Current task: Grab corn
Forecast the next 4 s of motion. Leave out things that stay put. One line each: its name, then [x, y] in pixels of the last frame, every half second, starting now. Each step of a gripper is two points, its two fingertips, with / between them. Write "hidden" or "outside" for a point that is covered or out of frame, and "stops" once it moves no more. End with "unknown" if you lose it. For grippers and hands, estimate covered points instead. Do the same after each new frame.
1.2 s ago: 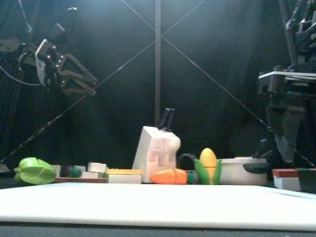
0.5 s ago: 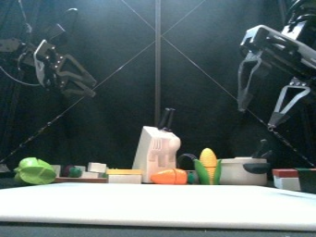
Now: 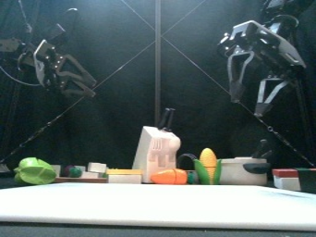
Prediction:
right gripper: [235, 102]/[258, 117] [213, 100]/[224, 109] [208, 125]/[216, 130] [205, 146]/[209, 149] [206, 153]/[207, 156] [209, 158]/[207, 162] [210, 159]/[207, 163] [208, 160]/[204, 163] [207, 161]/[203, 165]

